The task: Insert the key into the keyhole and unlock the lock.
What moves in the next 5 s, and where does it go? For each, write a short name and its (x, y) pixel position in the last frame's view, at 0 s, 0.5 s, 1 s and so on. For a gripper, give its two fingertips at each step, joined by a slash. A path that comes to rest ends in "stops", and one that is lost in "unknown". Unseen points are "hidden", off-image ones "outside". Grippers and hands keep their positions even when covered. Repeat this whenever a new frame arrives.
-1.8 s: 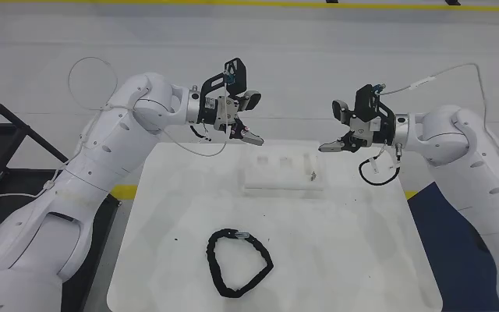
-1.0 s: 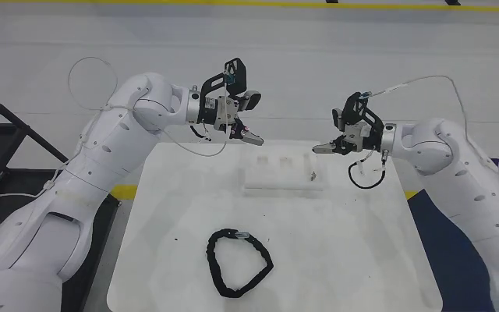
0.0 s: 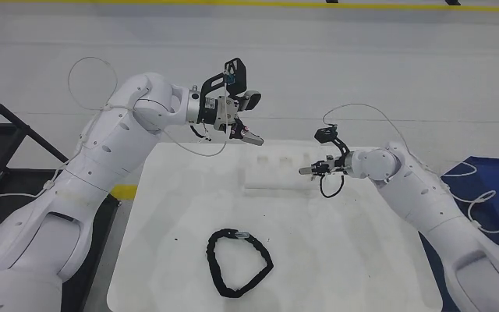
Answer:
silver key: (313, 176) (313, 176) (313, 176) (313, 176) (313, 176) (313, 176) (313, 176) (313, 175) (313, 174) (313, 173) (303, 165)
robot's right gripper: (298, 172)/(324, 164) (293, 182)/(318, 173) (293, 185)/(317, 174) (293, 185)/(317, 173) (293, 181)/(319, 167) (302, 179)/(320, 170) (304, 178)/(316, 172) (306, 179)/(313, 175) (311, 176)/(312, 176) (311, 171)/(312, 170) (302, 163)/(302, 163)

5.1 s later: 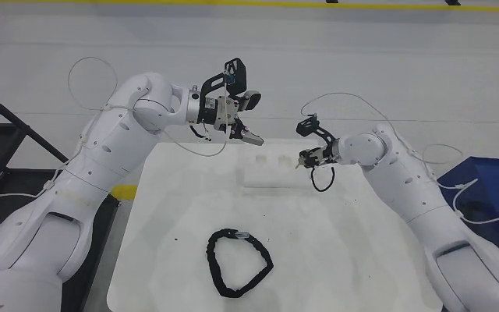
silver key: (300, 163) (292, 172) (304, 164) (311, 160) stops
robot's left gripper: (258, 98)/(263, 144) (258, 98)/(263, 144) (258, 98)/(263, 144) (258, 98)/(263, 144) (252, 135)/(255, 175) (254, 166)/(253, 209) (250, 188)/(244, 231) (249, 189)/(242, 232) (242, 199)/(235, 241) (243, 212)/(234, 254) (243, 213)/(232, 256)
robot's right gripper: (298, 162)/(299, 162) (290, 171)/(291, 170) (307, 160)/(307, 159) (312, 157)/(312, 157) stops

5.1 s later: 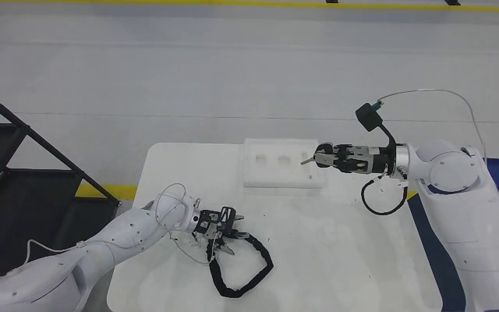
silver key: (311, 160) (311, 160) (311, 160) (310, 161) (299, 186) (301, 172) (298, 173) (285, 184) (282, 178) (279, 179) (274, 179)
black chain lock: (239, 263) (239, 263) (239, 262) (241, 257) (247, 230) (251, 218) (252, 208) (257, 210) (255, 197) stops
robot's left gripper: (243, 214)/(233, 255) (245, 219)/(239, 249) (244, 231)/(243, 232) (252, 222)/(252, 223) (255, 205)/(255, 207) (258, 189)/(258, 191) (259, 188)/(259, 190) (258, 186)/(258, 188) (258, 178)/(258, 180) stops
robot's right gripper: (312, 157)/(312, 157) (312, 157)/(312, 157) (312, 157)/(312, 157) (310, 159)/(311, 158) (300, 182)/(300, 181) (302, 166)/(302, 166) (300, 170)/(300, 170) (284, 183)/(285, 182) (282, 175)/(283, 175) (280, 177)/(280, 176) (273, 175)/(273, 175)

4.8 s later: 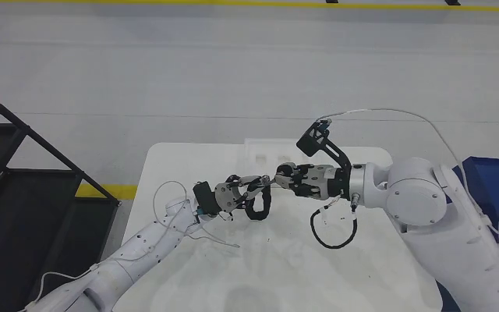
silver key: (274, 180) (273, 178) (273, 177) (273, 176) (271, 177) (273, 179) (276, 181) (280, 178) (282, 172) (280, 165) (278, 165)
robot's left gripper: (261, 179)/(262, 180) (261, 178)/(262, 180) (261, 178)/(262, 180) (262, 178)/(262, 180) (263, 177)/(264, 179) (263, 178)/(263, 180) (260, 179)/(261, 180) (266, 182)/(266, 184) (267, 176)/(268, 178) (266, 171)/(266, 172) (267, 170)/(267, 171)
robot's right gripper: (273, 179)/(274, 178) (272, 176)/(272, 175) (272, 175)/(272, 174) (271, 175)/(272, 174) (269, 176)/(270, 175) (263, 179)/(272, 169) (275, 209)/(290, 159) (283, 214)/(290, 159) (284, 209)/(294, 153) (284, 218)/(288, 159) (278, 223)/(278, 163)

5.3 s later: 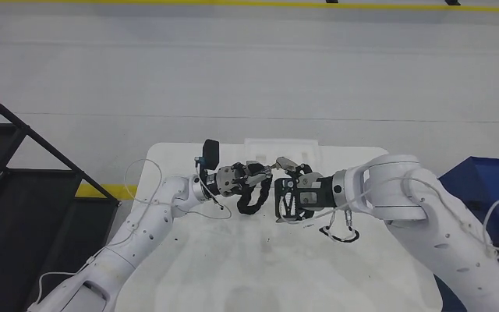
silver key: (277, 165) (283, 175) (286, 181) (286, 185) (285, 187) (285, 189) (286, 191) (284, 202) (278, 217) stops
black chain lock: (255, 190) (263, 200) (264, 206) (264, 207) (263, 208) (264, 210) (267, 217) (267, 221) stops
robot's left gripper: (265, 168)/(266, 170) (272, 177)/(272, 179) (275, 185)/(275, 187) (274, 187)/(274, 189) (274, 188)/(274, 190) (275, 192)/(275, 194) (275, 194)/(275, 196) (266, 199)/(266, 200) (264, 197)/(265, 214) (263, 144)/(265, 189) (254, 102)/(258, 150)
robot's right gripper: (279, 226)/(277, 166) (292, 219)/(283, 160) (288, 202)/(284, 171) (287, 192)/(285, 175) (282, 187)/(282, 186) (279, 190)/(279, 189) (281, 195)/(281, 190) (293, 217)/(298, 168) (300, 215)/(303, 169) (306, 187)/(309, 140) (319, 158)/(324, 110)

